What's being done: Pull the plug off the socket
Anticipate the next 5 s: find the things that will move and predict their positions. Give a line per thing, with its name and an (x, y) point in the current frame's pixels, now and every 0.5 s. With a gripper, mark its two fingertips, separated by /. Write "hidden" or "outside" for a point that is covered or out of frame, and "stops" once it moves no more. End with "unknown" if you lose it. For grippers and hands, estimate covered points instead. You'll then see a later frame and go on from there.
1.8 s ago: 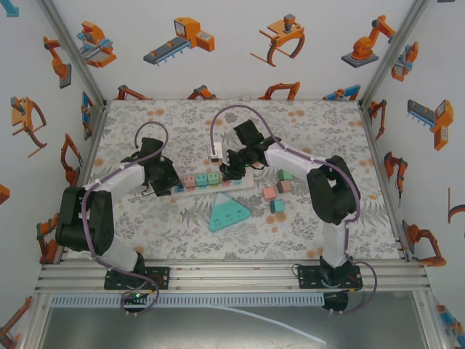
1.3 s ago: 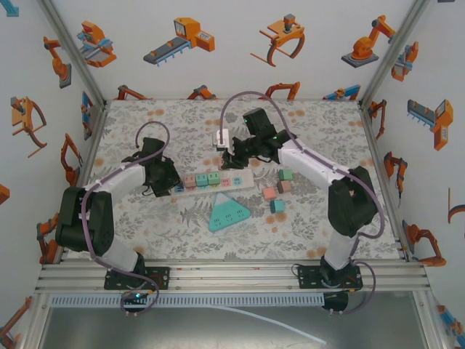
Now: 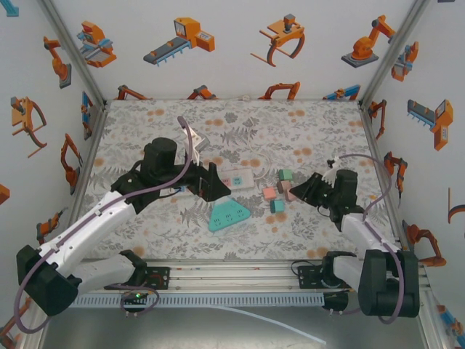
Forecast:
robot's left gripper: (215, 166)/(231, 178) (214, 171)/(231, 182) (209, 167)/(227, 178) (192, 159)/(215, 168) (161, 158)/(185, 153) (156, 166)/(179, 156) (162, 173)/(178, 165) (169, 174)/(181, 168) (169, 175)/(180, 169) (163, 179)/(172, 174) (166, 187)/(174, 182)
robot's right gripper: (298, 180)/(302, 183) (296, 180)/(300, 183) (294, 181)/(300, 186) (301, 164)/(310, 169) (256, 146)/(265, 138) (208, 179)/(208, 166) (203, 182)/(202, 171) (203, 183)/(203, 171) (203, 182)/(203, 174) stops

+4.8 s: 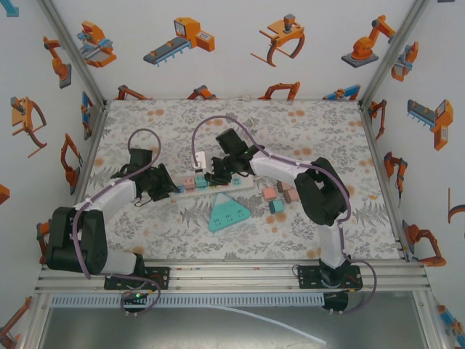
green cube plug: (214, 179) (213, 178) (210, 171) (252, 155) (297, 194) (293, 210) (293, 209) stops
robot's left gripper: (165, 185)/(174, 180) (166, 188)/(174, 183) (163, 189)/(171, 184) (159, 164)/(170, 158) (209, 171)/(224, 182) (205, 170)/(223, 183) (202, 168)/(221, 179) (180, 162)/(205, 169) (147, 169)/(170, 161) (155, 177)/(176, 168) (162, 181)/(173, 177)
robot's right gripper: (202, 183)/(201, 176) (201, 182)/(201, 175) (200, 176)/(200, 168) (245, 143)/(250, 138) (299, 177)/(305, 178) (296, 195)/(301, 198) (296, 193)/(304, 198) (288, 164)/(297, 165) (215, 155)/(219, 144) (192, 180)/(191, 169) (194, 183)/(193, 176)

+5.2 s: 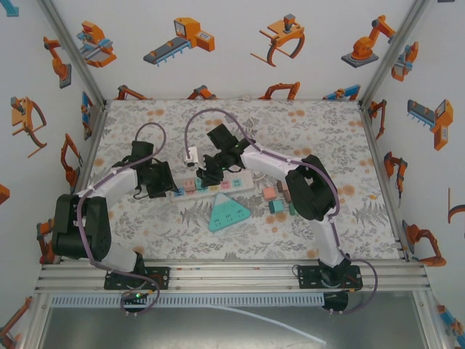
teal cube plug: (201, 183) (201, 183) (201, 183) (203, 176) (209, 158) (257, 152) (281, 157) (281, 163) (284, 165) (287, 166) hidden
robot's left gripper: (164, 184)/(175, 180) (166, 187)/(176, 183) (166, 188)/(175, 183) (166, 188)/(175, 183) (161, 186)/(173, 180) (172, 162)/(190, 163) (203, 162)/(220, 173) (201, 161)/(219, 173) (199, 159)/(218, 171) (178, 157)/(200, 159) (153, 159)/(174, 148)
robot's right gripper: (194, 183)/(193, 176) (194, 183)/(193, 176) (193, 182)/(193, 175) (193, 178)/(192, 171) (193, 163)/(194, 155) (264, 136)/(270, 134) (286, 145)/(291, 147) (285, 149)/(290, 151) (286, 156)/(295, 159) (284, 133)/(296, 135) (222, 138)/(230, 128)

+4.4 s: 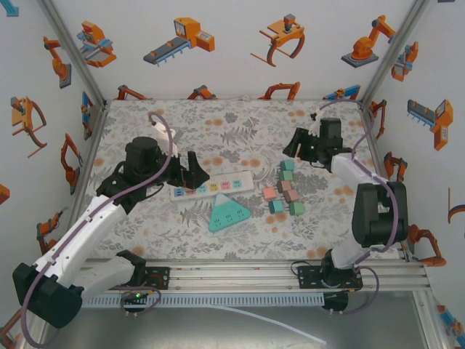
pink cube plug: (190, 185) (190, 185) (190, 185) (190, 185) (189, 184) (189, 183) (200, 172) (228, 149) (257, 138) (277, 148) (274, 156)
robot's left gripper: (186, 158)/(207, 163) (157, 157)/(177, 148) (145, 167)/(164, 154) (152, 180)/(167, 169) (165, 190)/(174, 183) (166, 190)/(174, 184) (163, 189)/(172, 183) (158, 157)/(170, 150) (190, 151)/(206, 155) (206, 155)/(220, 165) (207, 155)/(222, 164)
robot's right gripper: (288, 140)/(299, 144) (234, 134)/(243, 126) (187, 166)/(188, 152) (180, 186)/(179, 174) (179, 185)/(179, 178) (177, 184)/(177, 177) (175, 181)/(175, 174) (202, 130)/(206, 124) (269, 123)/(275, 123) (278, 136)/(283, 138) (274, 141)/(280, 144)

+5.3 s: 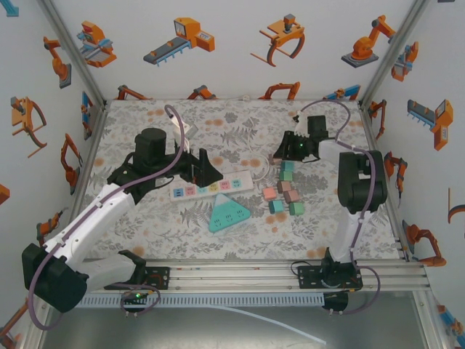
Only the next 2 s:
robot's left gripper: (205, 154)/(222, 163) (166, 148)/(191, 153) (120, 181)/(145, 173) (131, 179)/(154, 174) (135, 165)/(158, 163)
robot's right gripper: (276, 145)/(284, 147) (297, 136)/(310, 136) (312, 157)/(333, 160) (312, 164)/(336, 167) (314, 160)/(338, 163)

